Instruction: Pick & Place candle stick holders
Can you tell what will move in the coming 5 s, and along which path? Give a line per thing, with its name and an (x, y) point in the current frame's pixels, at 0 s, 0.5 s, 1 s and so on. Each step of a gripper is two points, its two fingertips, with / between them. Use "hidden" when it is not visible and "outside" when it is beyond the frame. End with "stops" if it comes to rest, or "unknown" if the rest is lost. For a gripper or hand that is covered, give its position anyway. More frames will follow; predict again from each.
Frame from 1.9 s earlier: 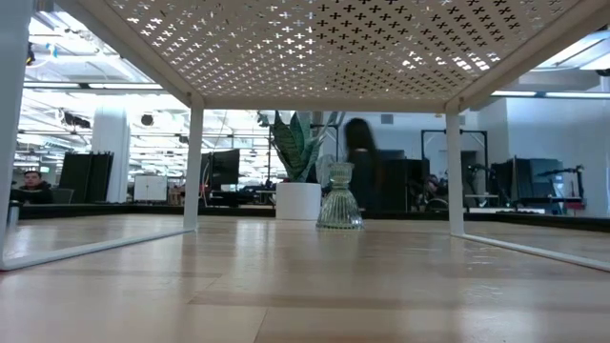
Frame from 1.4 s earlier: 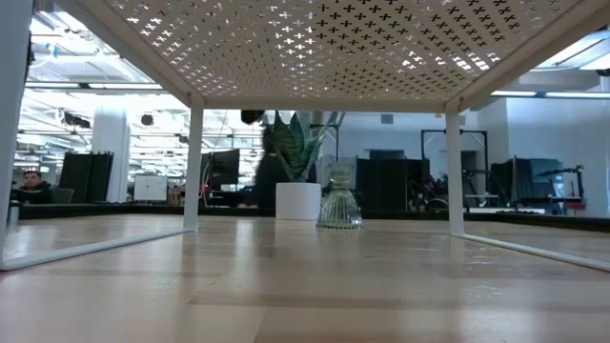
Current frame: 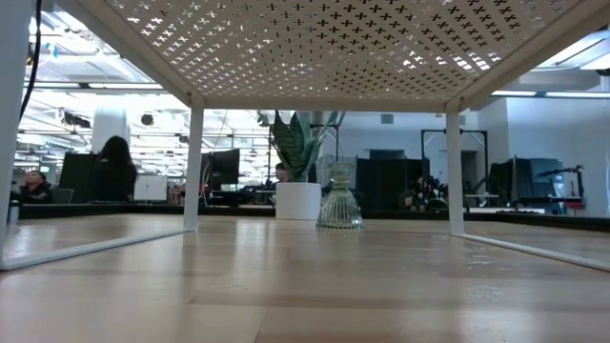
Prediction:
left gripper: outside outside (332, 125)/(340, 113) (328, 138)/(340, 129) (327, 165)/(342, 155) (329, 177)/(343, 167) (328, 176)/(338, 169) (327, 175)/(334, 171) outside outside outside

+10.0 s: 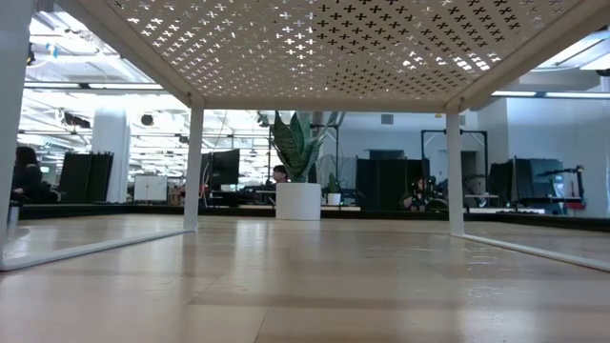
left gripper: outside outside outside outside outside outside outside outside (136, 67)/(127, 104) (134, 80)/(125, 119) (132, 96)/(124, 130)
right gripper: outside outside outside outside outside outside (499, 62)/(512, 93) (499, 64)/(512, 96) (497, 75)/(514, 106) (490, 101)/(520, 131) (486, 112)/(522, 142)

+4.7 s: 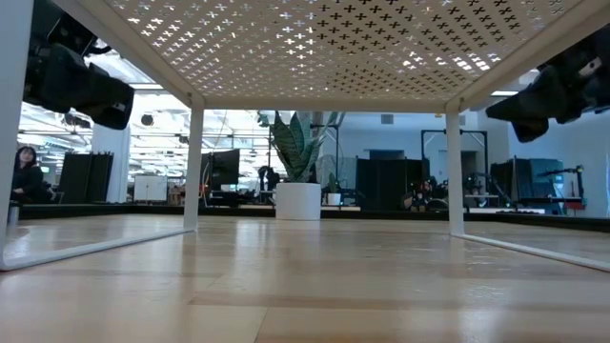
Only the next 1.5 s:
left gripper: (132, 90)/(124, 126) (132, 100)/(124, 132) (131, 120)/(129, 126) (131, 136)/(133, 120)

